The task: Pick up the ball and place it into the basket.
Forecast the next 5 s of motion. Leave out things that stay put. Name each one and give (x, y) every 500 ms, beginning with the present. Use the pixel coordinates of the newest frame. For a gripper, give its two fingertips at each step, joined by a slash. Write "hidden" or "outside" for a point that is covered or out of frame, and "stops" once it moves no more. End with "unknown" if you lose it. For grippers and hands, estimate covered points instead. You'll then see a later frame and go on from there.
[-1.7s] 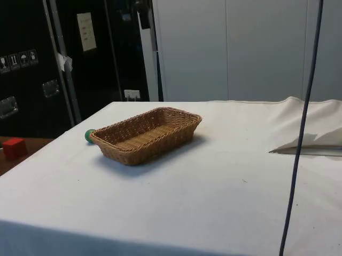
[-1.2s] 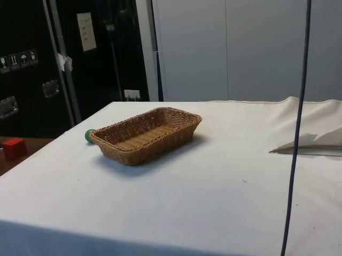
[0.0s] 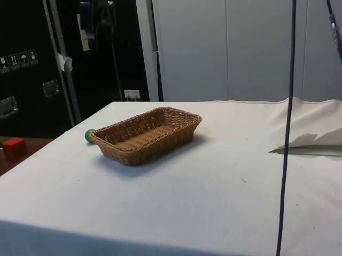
green ball: (92, 136) (92, 136) (92, 136) (92, 136) (92, 136) (92, 136) (92, 136) (92, 136) (92, 136) (93, 126) (94, 114)
black two-finger gripper: (92, 49)/(108, 42) (90, 63)/(107, 55) (88, 77)/(105, 69) (85, 92)/(103, 83) (83, 110)/(101, 100) (80, 122)/(98, 112) (81, 135)/(99, 125) (82, 140)/(99, 130) (85, 140)/(96, 133) (87, 131)/(96, 125) (88, 119)/(98, 113)

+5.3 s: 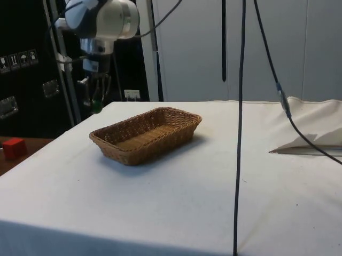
green ball: (96, 106) (104, 96) (113, 89) (121, 94) (132, 108) (143, 127) (146, 140) stops
black two-finger gripper: (90, 111)/(99, 105) (97, 100)/(107, 94) (106, 93)/(116, 88) (115, 99)/(124, 93) (126, 114)/(135, 107) (137, 133)/(146, 125) (134, 134)/(148, 122) (134, 126)/(148, 116) (136, 114)/(149, 105) (138, 101)/(149, 93) (143, 99)/(151, 91)

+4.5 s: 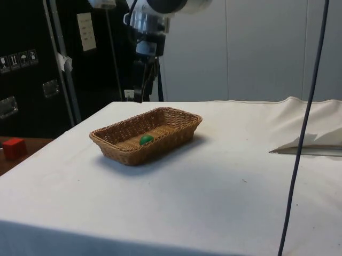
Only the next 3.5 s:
black two-finger gripper: (138, 101)/(149, 93) (143, 99)/(151, 91) (148, 97)/(153, 90) (153, 95)/(154, 88) (153, 92)/(155, 85) (152, 91)/(156, 83) (150, 91)/(159, 82) (149, 91)/(161, 81)

